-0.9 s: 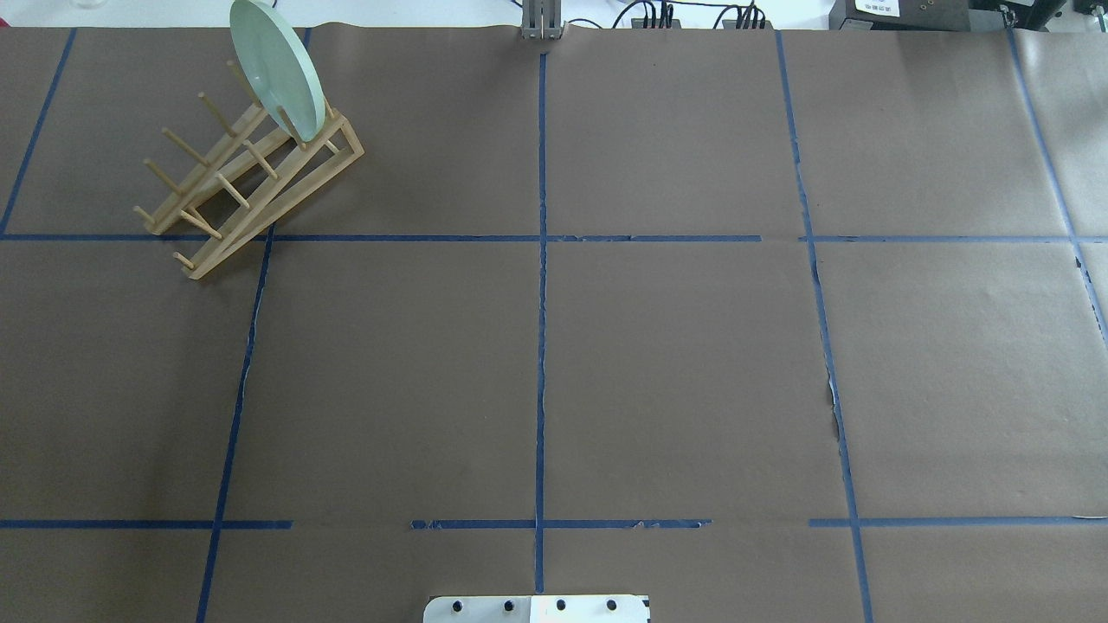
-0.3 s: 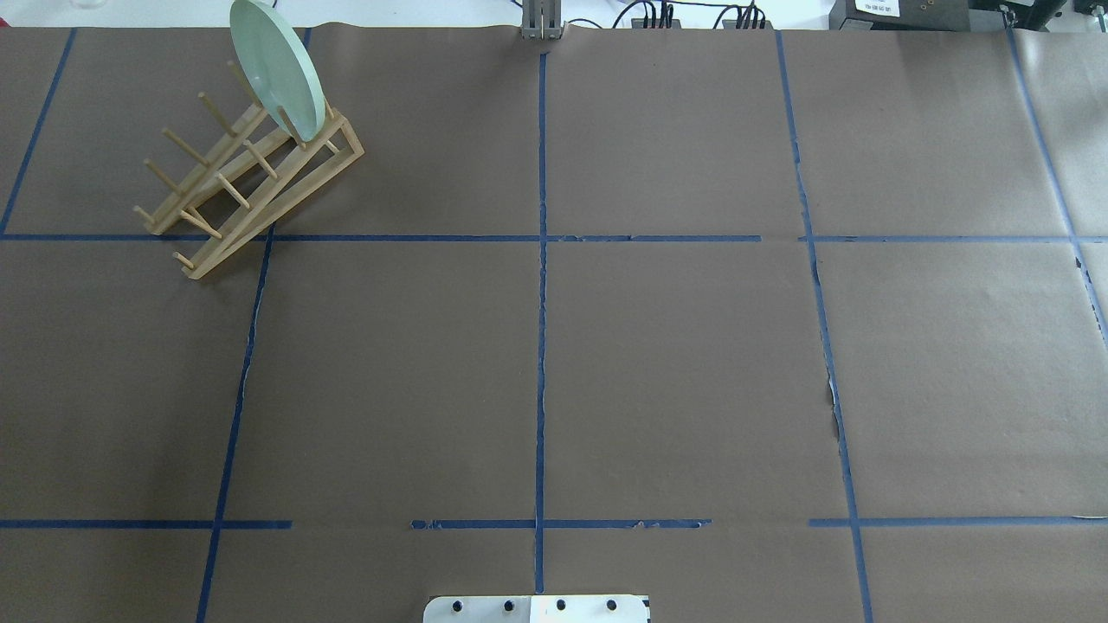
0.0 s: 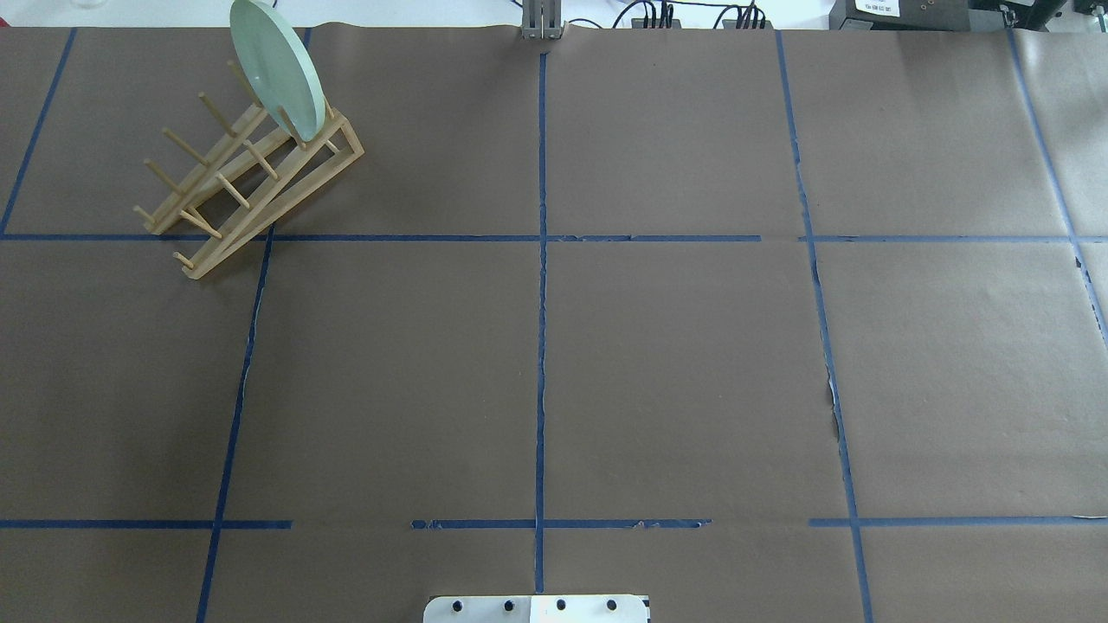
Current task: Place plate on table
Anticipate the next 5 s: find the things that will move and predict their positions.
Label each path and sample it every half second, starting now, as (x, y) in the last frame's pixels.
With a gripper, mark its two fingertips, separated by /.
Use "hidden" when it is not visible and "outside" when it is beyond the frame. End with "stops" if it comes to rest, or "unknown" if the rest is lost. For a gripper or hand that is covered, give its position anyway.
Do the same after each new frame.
pale green plate: (277, 67) (277, 67) (277, 67) (277, 67) (277, 67) (277, 67) (277, 67) (274, 60) (260, 31) (252, 8) (301, 62)
black robot gripper: outside outside outside (44, 58)/(88, 9) (201, 33)/(188, 9) (247, 49)/(236, 28) (264, 41)/(256, 24) (265, 33)/(260, 24) outside outside outside

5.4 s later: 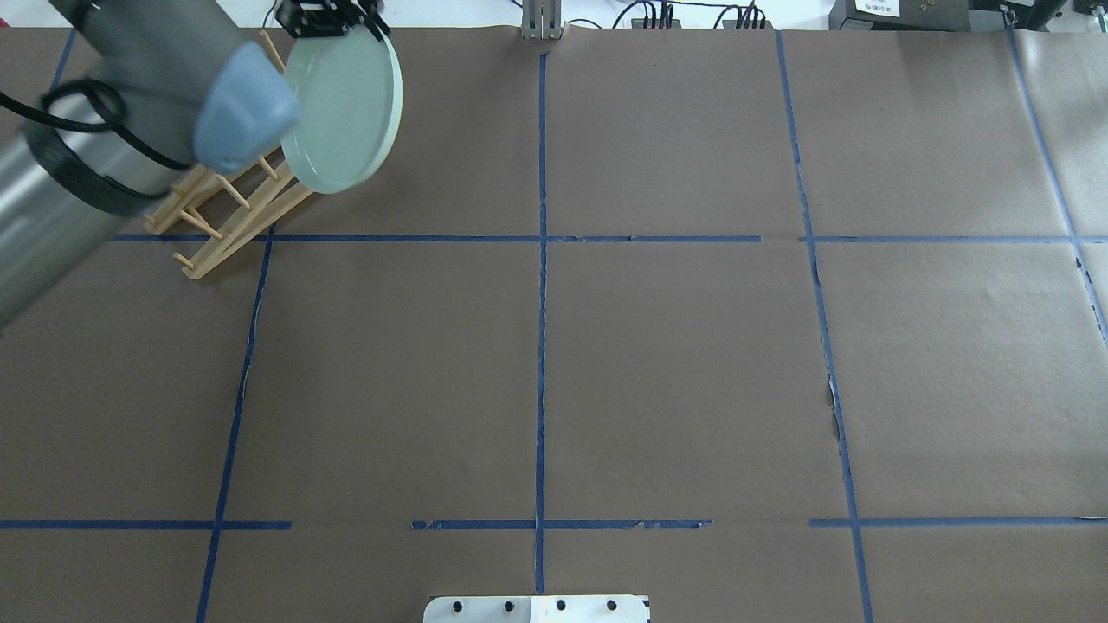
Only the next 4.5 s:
pale green plate: (341, 106) (344, 309) (367, 359) (373, 366) stops
black robot gripper: (381, 38)/(371, 35) (410, 284)/(412, 292) (427, 331)/(430, 340) (427, 306)/(435, 321) (385, 217)/(378, 220) (205, 133)/(190, 119) outside outside outside outside

